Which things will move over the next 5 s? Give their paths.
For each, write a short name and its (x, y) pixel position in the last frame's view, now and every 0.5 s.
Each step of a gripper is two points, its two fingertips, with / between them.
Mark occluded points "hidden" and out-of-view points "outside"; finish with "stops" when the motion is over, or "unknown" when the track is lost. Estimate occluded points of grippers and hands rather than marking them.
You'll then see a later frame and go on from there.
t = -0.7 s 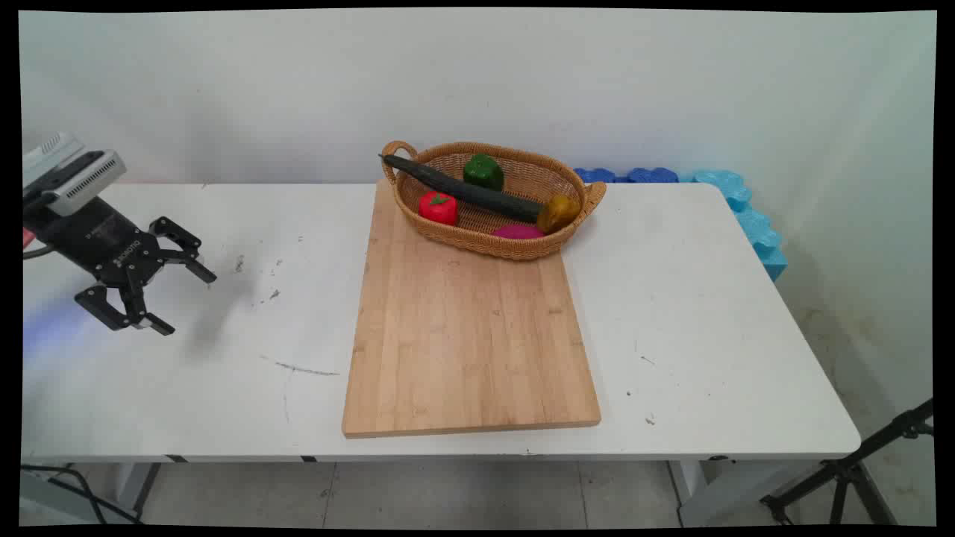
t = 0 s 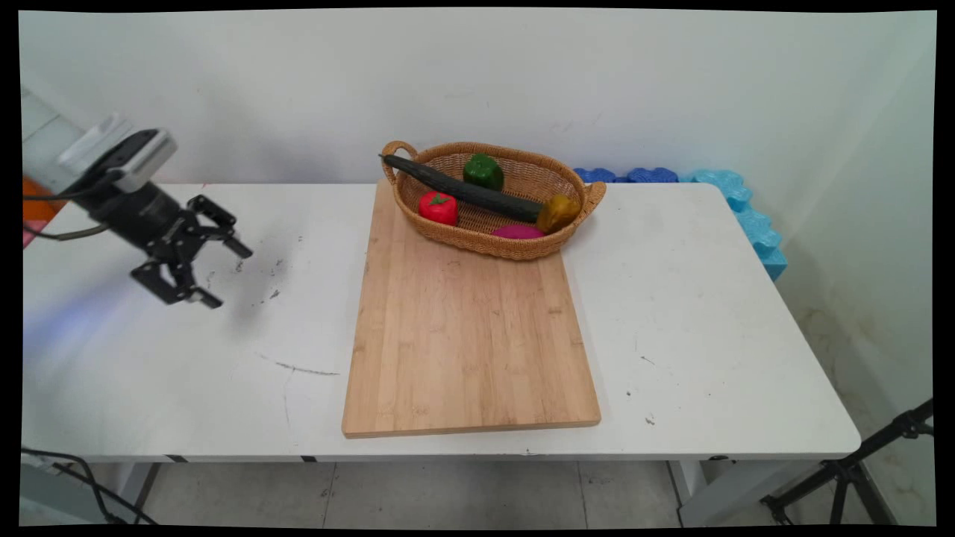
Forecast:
dark green cucumber: (475, 194) (475, 194) (475, 194) (475, 194) (475, 194) (475, 194) (475, 195) (478, 198) (480, 186) (471, 175) (450, 178)
yellow potato: (557, 213) (557, 213) (557, 213) (557, 213) (557, 213) (557, 213) (556, 214) (553, 217) (544, 222) stops
black robot gripper: (218, 304)/(249, 254) (291, 266)/(310, 216) (364, 227)/(372, 179) (419, 206)/(423, 158) (458, 204)/(464, 159) (475, 215)/(482, 173) (483, 222)/(491, 186) (483, 219)/(491, 196) (483, 206)/(491, 186) (475, 196)/(484, 175) (460, 198)/(468, 176)

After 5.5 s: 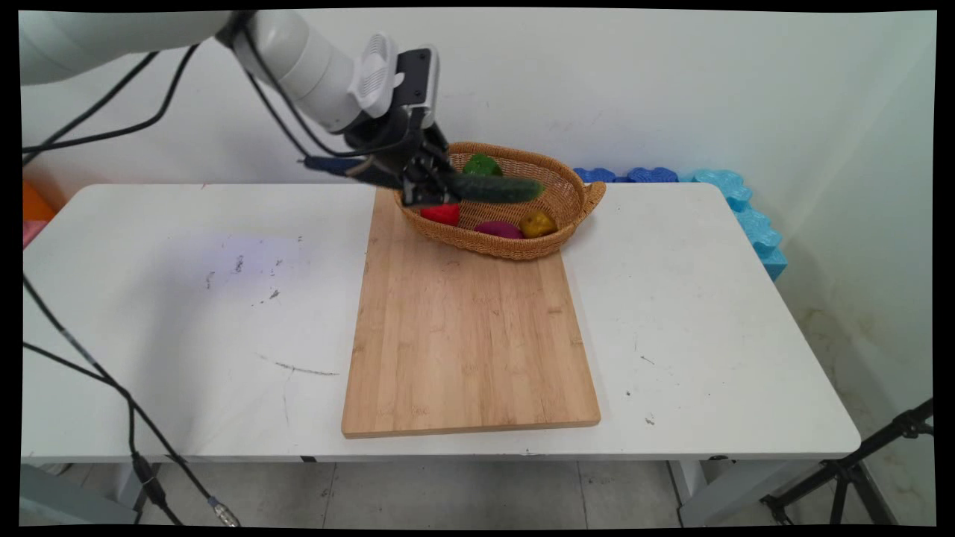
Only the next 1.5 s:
dark green cucumber: (428, 182) (409, 244) (409, 301) (426, 339)
black robot gripper: (445, 200)/(451, 178) (433, 265)/(439, 241) (443, 318)/(442, 294) (460, 354)/(456, 329)

